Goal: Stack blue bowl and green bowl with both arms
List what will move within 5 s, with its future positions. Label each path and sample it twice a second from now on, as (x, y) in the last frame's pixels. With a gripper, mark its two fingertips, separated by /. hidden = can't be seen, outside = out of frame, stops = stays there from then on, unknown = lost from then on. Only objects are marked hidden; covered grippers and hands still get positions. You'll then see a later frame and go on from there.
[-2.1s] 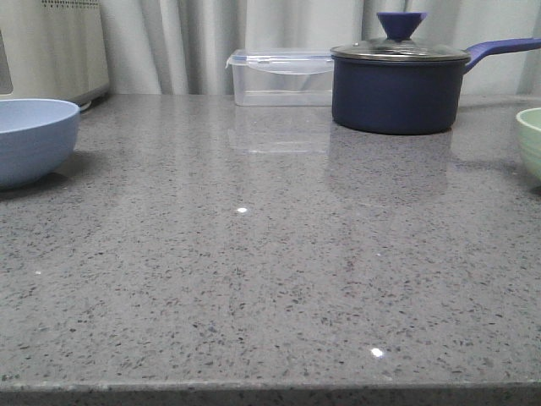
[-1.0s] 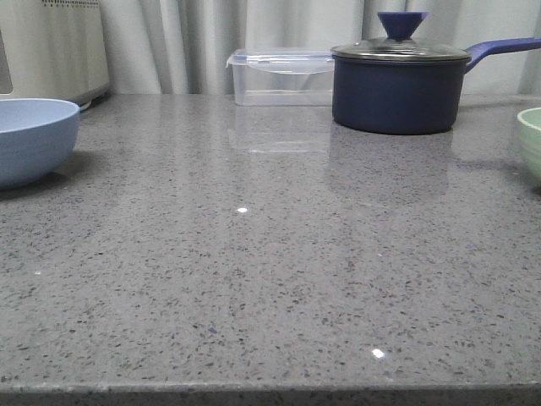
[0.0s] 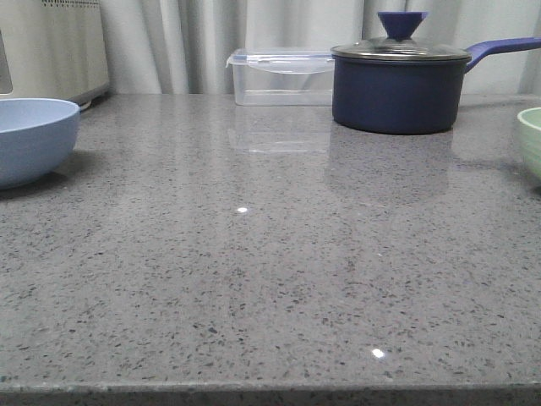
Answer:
green bowl: (531, 142) (531, 142) (531, 142) (531, 142) (531, 142) (531, 142) (526, 139) (503, 121) (439, 125) (366, 135) (292, 144)
robot's right gripper: outside outside outside outside outside outside outside outside (442, 90)/(446, 91) (354, 108)/(357, 108) (343, 106)/(365, 109)

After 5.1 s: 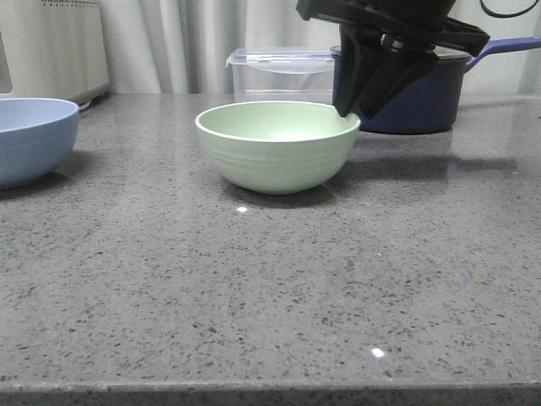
blue bowl: (35, 142) (35, 142) (35, 142) (35, 142) (35, 142) (37, 142) (38, 141) (63, 106) (106, 48) (232, 53) (272, 63)
robot's right gripper: (342, 103)/(365, 106) (382, 60)/(382, 60) (405, 118)/(405, 118) (365, 153)/(365, 153) stops

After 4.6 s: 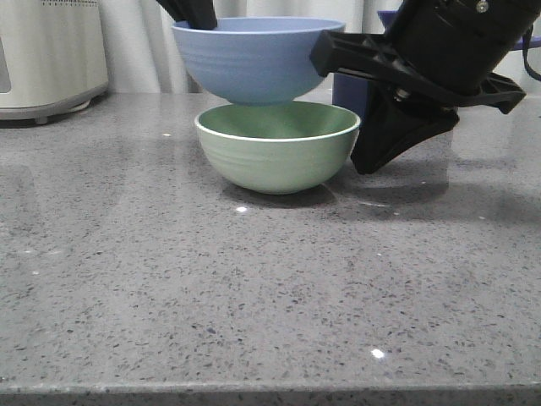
blue bowl: (259, 59) (275, 63) (273, 85) (271, 106) stops
robot's right gripper: (363, 156)/(363, 156) (363, 156)/(363, 156) (363, 156)/(363, 156) (363, 157)/(363, 157) (423, 122)/(423, 122) (519, 96)/(519, 96) outside outside outside stops

